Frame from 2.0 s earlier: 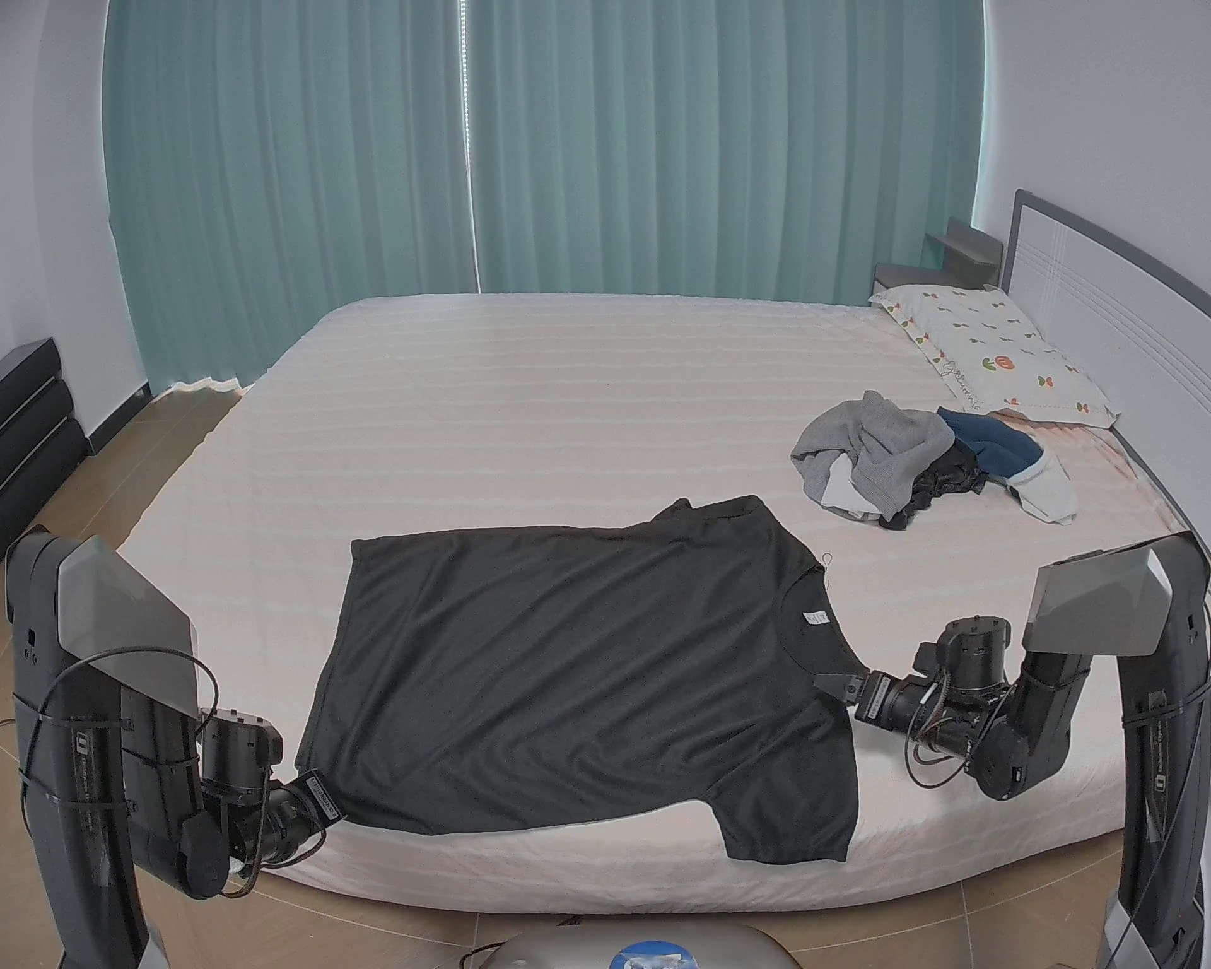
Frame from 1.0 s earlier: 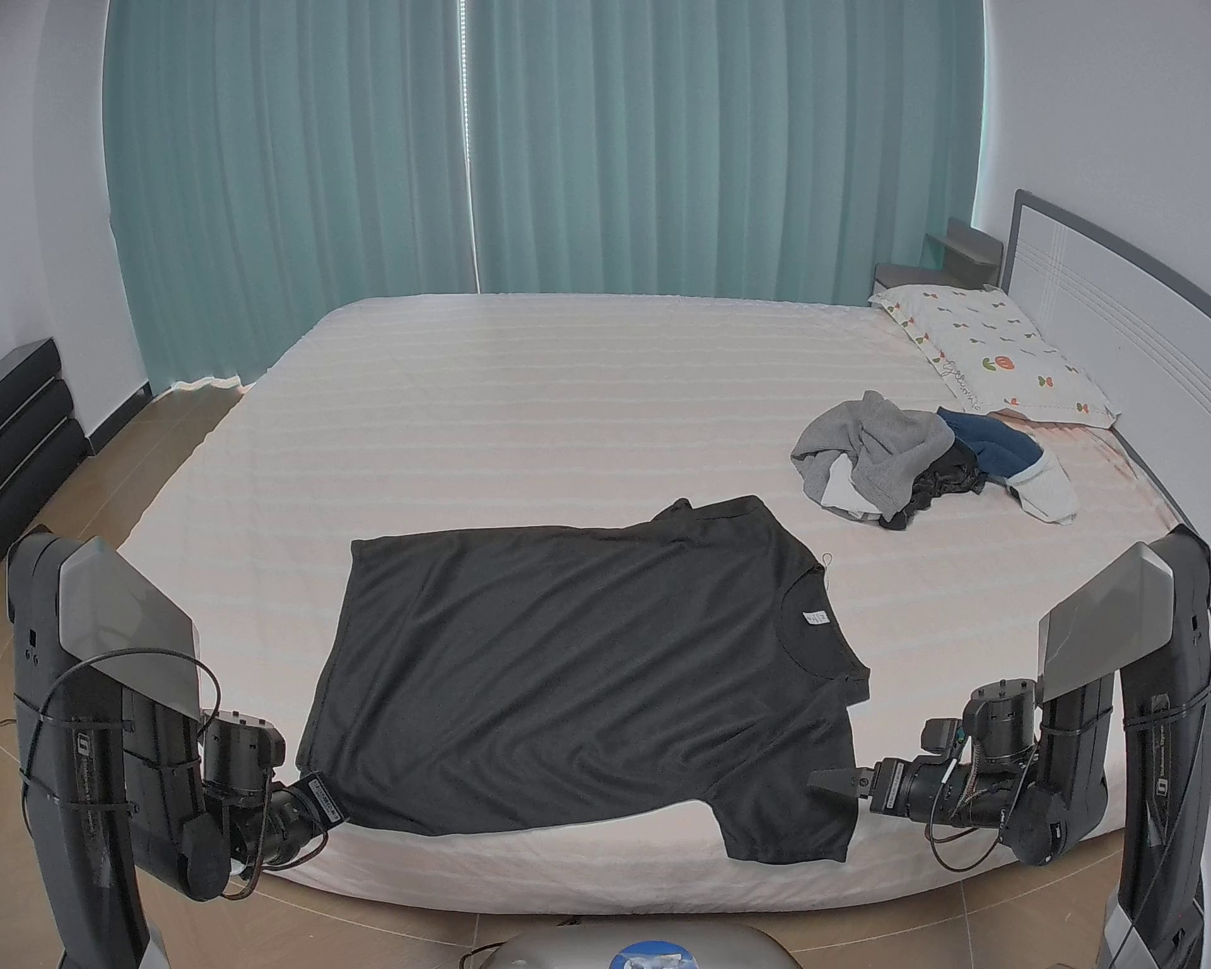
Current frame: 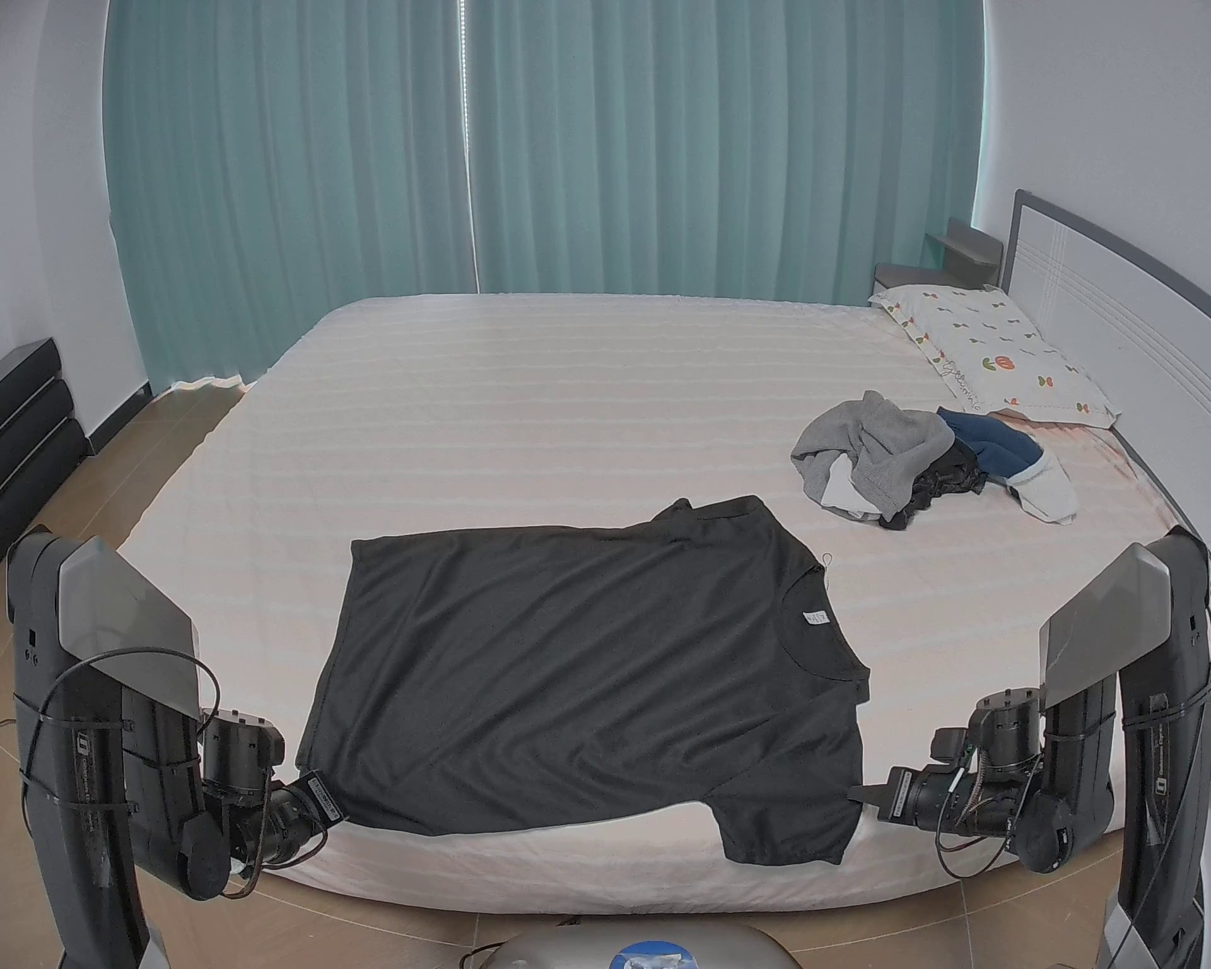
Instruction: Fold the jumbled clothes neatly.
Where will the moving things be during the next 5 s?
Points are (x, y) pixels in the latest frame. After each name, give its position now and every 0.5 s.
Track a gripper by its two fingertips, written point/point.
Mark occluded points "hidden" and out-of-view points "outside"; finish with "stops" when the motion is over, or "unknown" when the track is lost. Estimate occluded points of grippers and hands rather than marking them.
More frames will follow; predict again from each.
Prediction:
black t-shirt: (598, 672) (601, 672) (603, 673) (600, 689) (596, 706) (595, 711) (598, 700) (601, 689) (600, 682) stops
robot's left gripper: (328, 804)/(332, 802) (319, 782)/(323, 780) (296, 781)/(300, 779) (284, 788)/(288, 786) (280, 817)/(285, 816) (273, 847)/(278, 846) (271, 851)/(276, 851) (267, 763)/(271, 761) (267, 729)/(271, 727) (285, 709)/(289, 707) (295, 693)/(299, 691)
robot's right gripper: (855, 784)/(858, 785) (868, 790)/(871, 791) (872, 809)/(875, 810) (877, 834)/(881, 834) (884, 854)/(888, 854) (895, 875)/(899, 874) (898, 867)/(902, 866) (898, 788)/(902, 787) (899, 741)/(902, 741) (882, 701)/(886, 702) (867, 674)/(870, 674)

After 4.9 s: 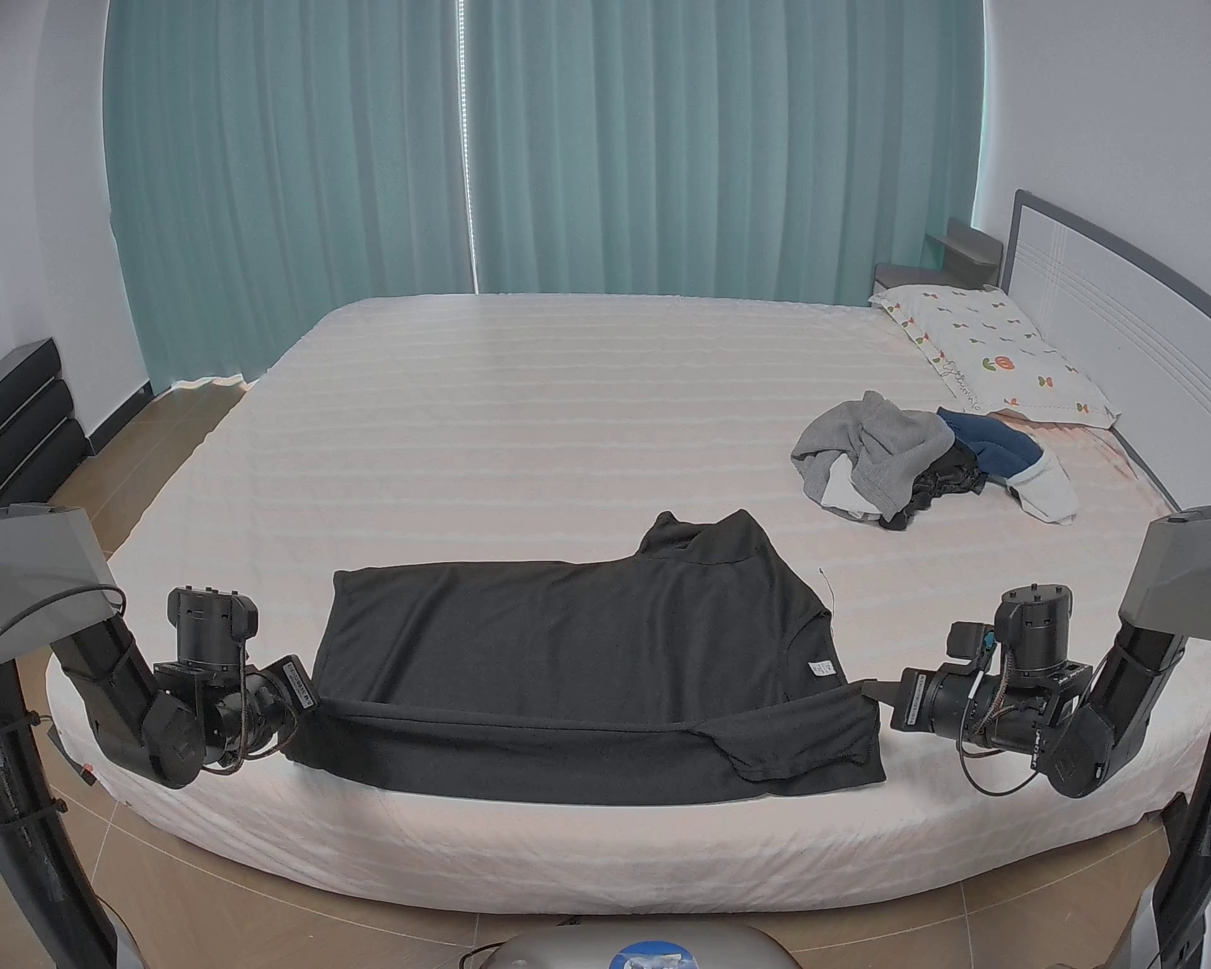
black t-shirt: (598, 678) (597, 676) (596, 676) (596, 676) (596, 677) (596, 686) (595, 704) stops
robot's left gripper: (293, 693)/(297, 691) (306, 690)/(310, 688) (319, 696)/(323, 694) (295, 714)/(352, 668) (276, 689)/(329, 635) (283, 692)/(329, 631) (286, 747)/(338, 688) (309, 758)/(370, 709) (323, 731)/(378, 676) (296, 702)/(337, 637) (289, 708)/(339, 653)
robot's right gripper: (869, 677)/(872, 677) (852, 666)/(855, 667) (839, 677)/(842, 677) (810, 662)/(864, 680) (842, 624)/(871, 680) (851, 626)/(876, 684) (849, 635)/(874, 693) stops

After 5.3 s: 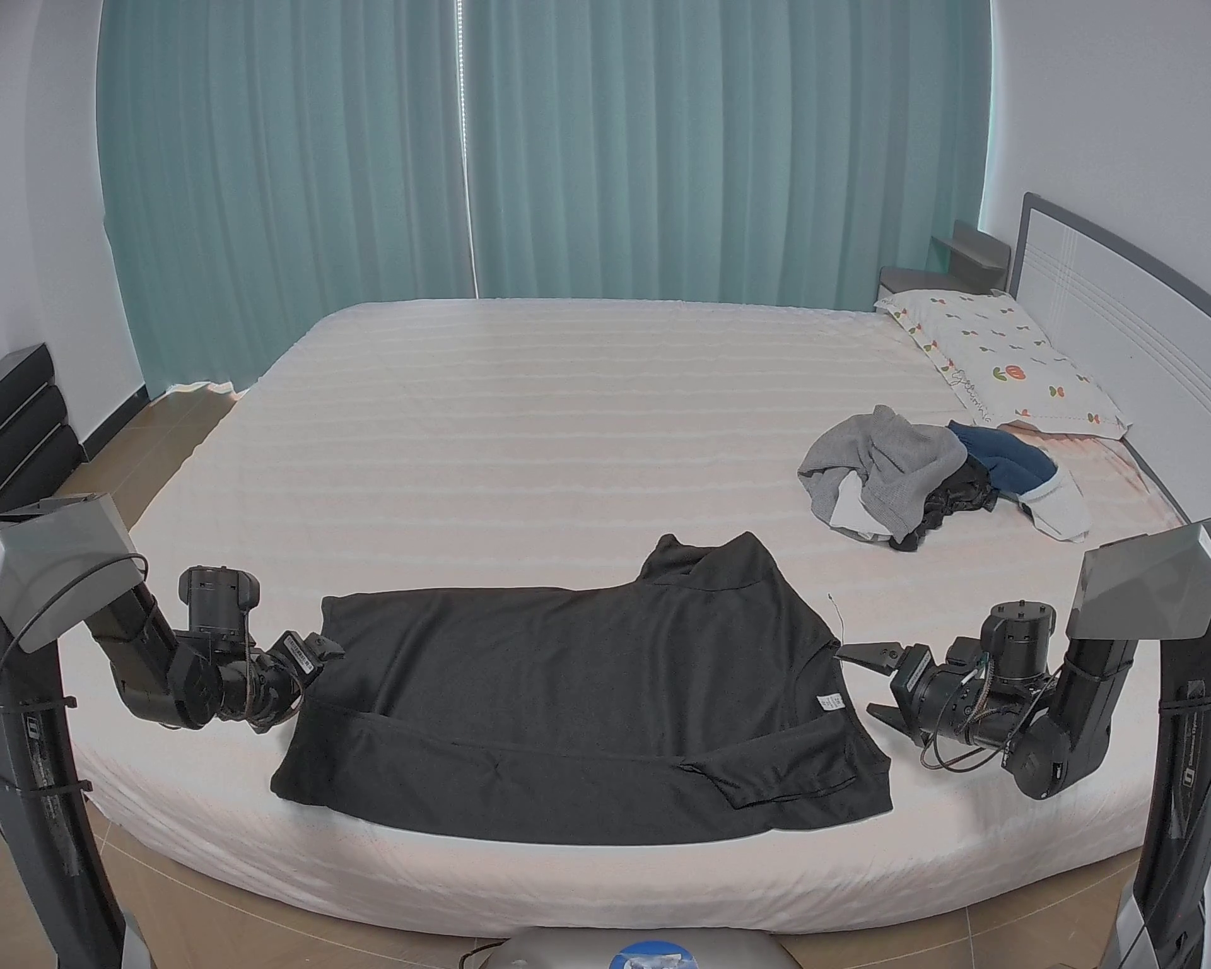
black t-shirt: (594, 710) (594, 710) (594, 710) (594, 710) (594, 708) (594, 704) (594, 702) (595, 702) (606, 712) (622, 728) (638, 744)
robot's left gripper: (293, 709)/(342, 657) (313, 702)/(319, 697) (301, 709)/(304, 706) (298, 708)/(301, 705) (295, 709)/(298, 706) (293, 709)/(296, 706) (268, 728)/(319, 677) (255, 710)/(302, 655) (250, 707)/(293, 648) (275, 703)/(317, 640) (279, 704)/(322, 640)
robot's right gripper: (842, 645)/(871, 699) (827, 659)/(868, 701) (810, 675)/(858, 707) (799, 683)/(849, 707) (836, 672)/(839, 674) (839, 676)/(842, 677) (822, 653)/(862, 688) (850, 622)/(876, 676) stops

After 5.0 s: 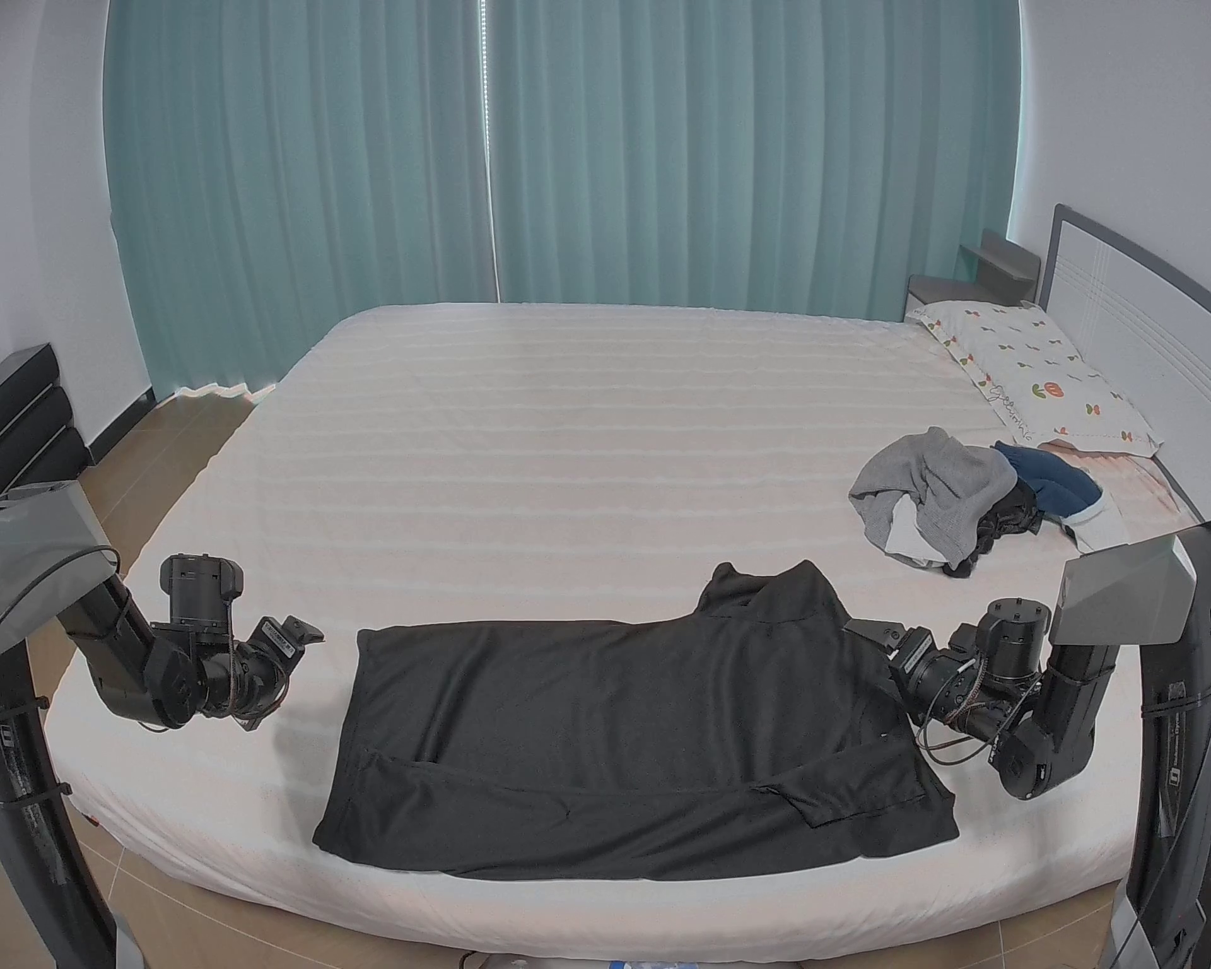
robot's left gripper: (279, 704)/(322, 640) (291, 705)/(336, 643) (310, 647)/(361, 595) (330, 639)/(383, 598) (332, 648)/(384, 609) (351, 635)/(356, 631) (343, 632)/(346, 630) stops
robot's right gripper: (853, 618)/(878, 672) (852, 619)/(877, 673) (850, 621)/(876, 675) (849, 623)/(875, 677) (848, 625)/(875, 679) (848, 626)/(875, 679) (838, 620)/(869, 671) (818, 561)/(867, 601) (782, 551)/(836, 582) (786, 567)/(817, 584) (812, 578)/(814, 580)

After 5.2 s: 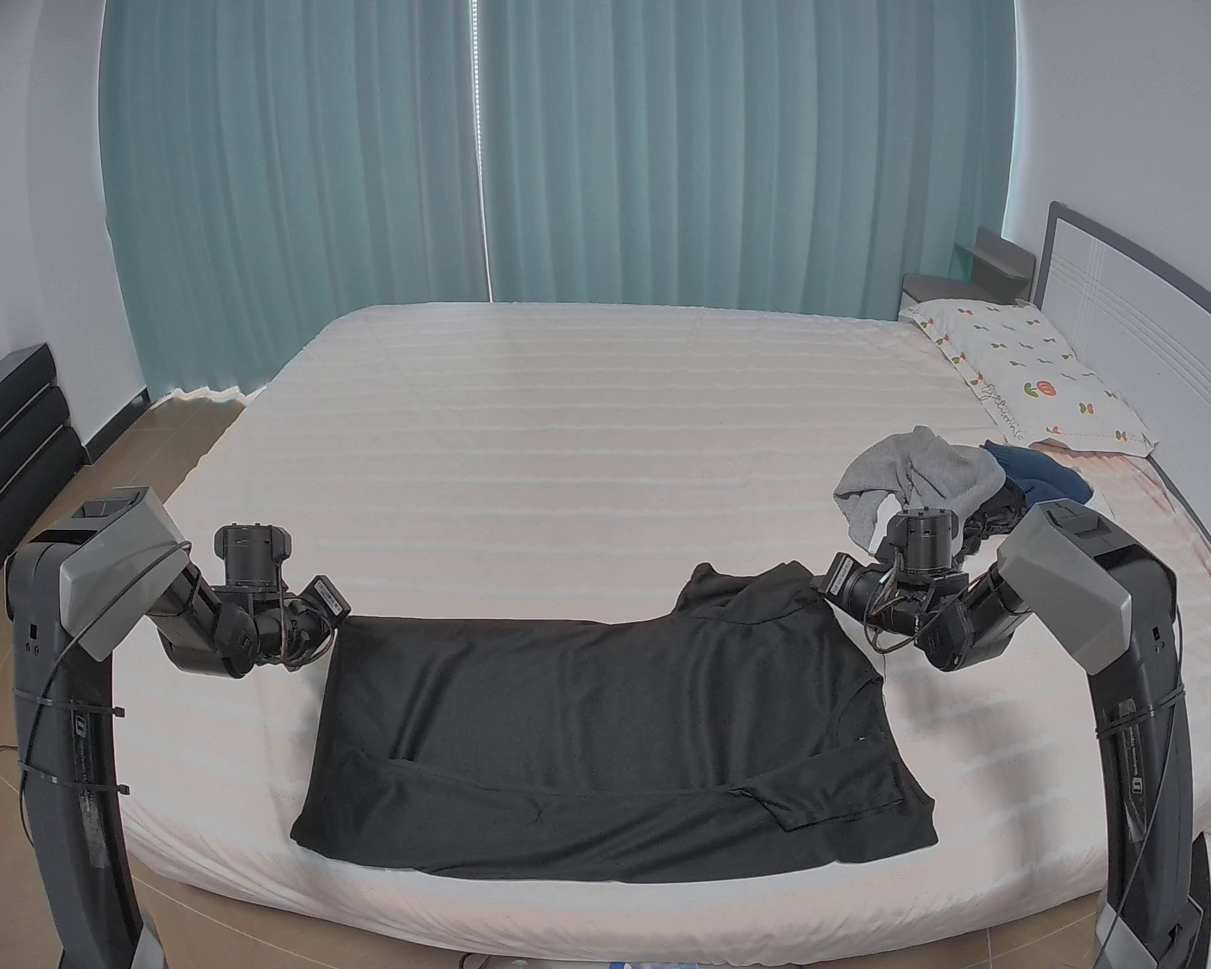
black t-shirt: (615, 740) (611, 729) (609, 721) (609, 722) (609, 734) (609, 756) (609, 767) stops
robot's left gripper: (340, 619)/(342, 617) (318, 600)/(321, 597) (312, 592)/(315, 589) (310, 592)/(313, 589) (300, 614)/(303, 612) (288, 659)/(292, 658) (288, 705)/(292, 706) (298, 728)/(302, 729) (302, 736)/(306, 737) (303, 736)/(309, 738) (270, 735)/(340, 755)
robot's right gripper: (818, 572)/(821, 574) (848, 550)/(850, 552) (853, 531)/(856, 533) (858, 538)/(860, 540) (870, 568)/(872, 570) (875, 624)/(878, 625) (889, 676)/(891, 676) (886, 704)/(889, 704) (898, 692)/(900, 693) (898, 700)/(901, 700) (875, 682)/(922, 697)

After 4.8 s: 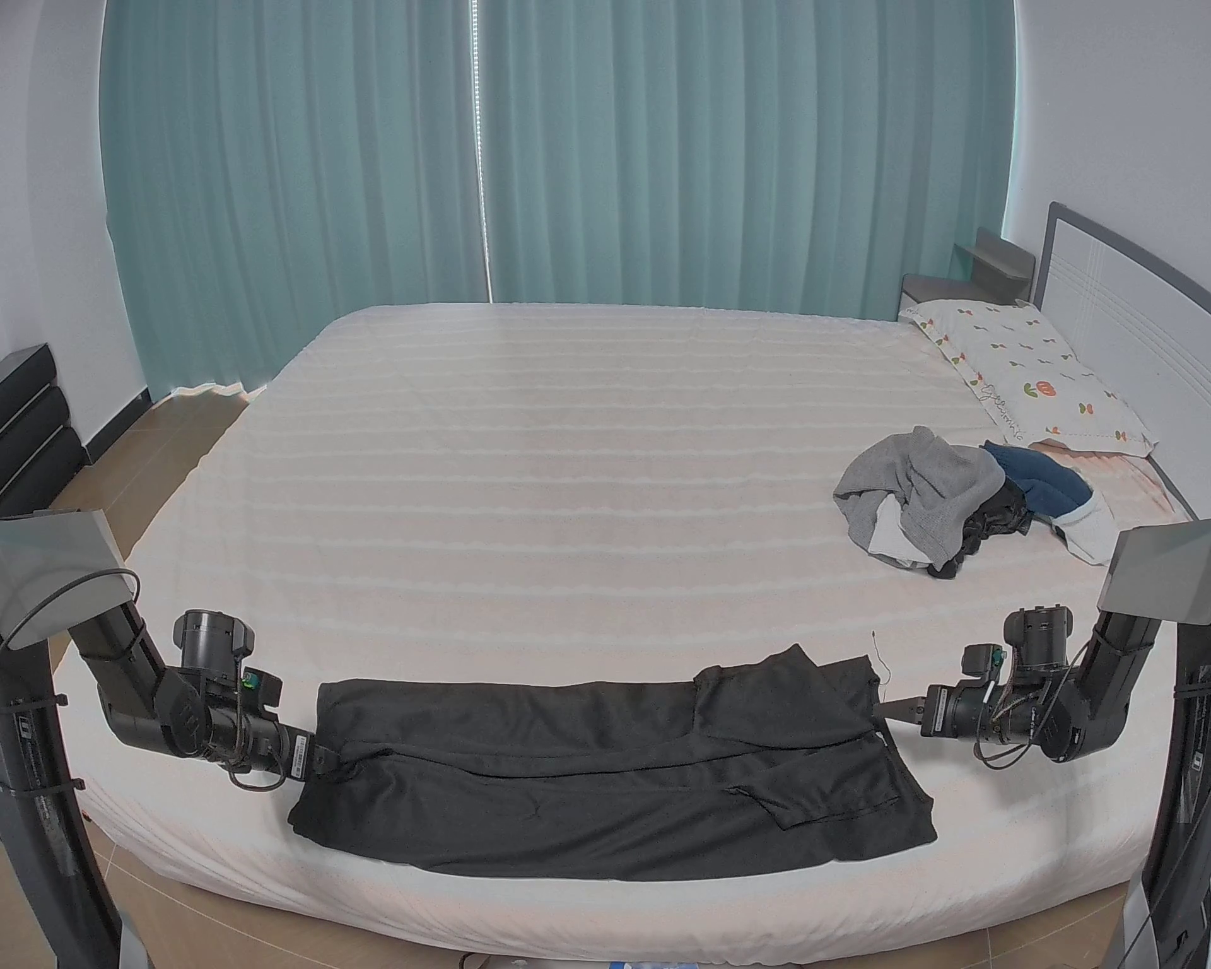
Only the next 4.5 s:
robot's left gripper: (274, 743)/(340, 764) (265, 705)/(333, 705) (290, 699)/(351, 680) (309, 700)/(371, 678) (342, 681)/(349, 677) (334, 667)/(337, 665) (327, 671)/(330, 669) stops
robot's right gripper: (877, 699)/(916, 705) (874, 655)/(916, 681) (863, 635)/(899, 675) (853, 640)/(888, 682) (851, 642)/(886, 683) (855, 616)/(888, 661) (841, 629)/(876, 673) (836, 628)/(871, 671) (840, 638)/(863, 663) (872, 647)/(874, 650)

